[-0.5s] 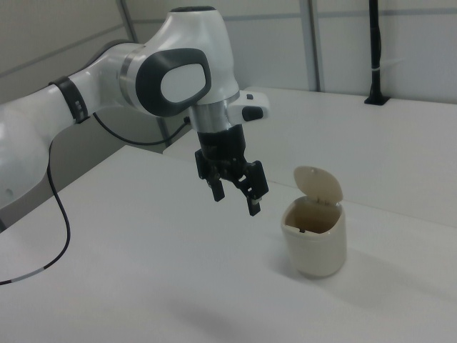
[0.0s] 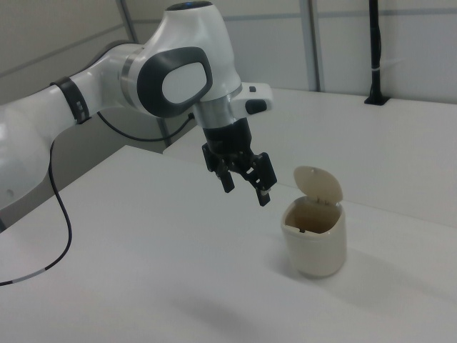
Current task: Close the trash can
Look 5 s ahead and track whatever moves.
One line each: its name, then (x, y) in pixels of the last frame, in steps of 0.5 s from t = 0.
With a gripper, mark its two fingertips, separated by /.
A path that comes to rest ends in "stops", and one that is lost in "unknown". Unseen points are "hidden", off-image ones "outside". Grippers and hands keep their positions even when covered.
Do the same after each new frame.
cream trash can lid: (318, 185) (318, 185) (318, 185) (318, 186) (316, 193) (315, 199) (314, 205) (314, 210) (314, 216) stops
gripper: (266, 203)/(233, 191) (283, 194)/(263, 187) (295, 166)/(295, 166) (312, 157)/(312, 157) (317, 160)/(317, 160) (307, 188)/(306, 188) (300, 207)/(300, 207) (298, 222)/(297, 221) (296, 223)/(296, 223) (294, 217)/(290, 215) (303, 203)/(282, 195)

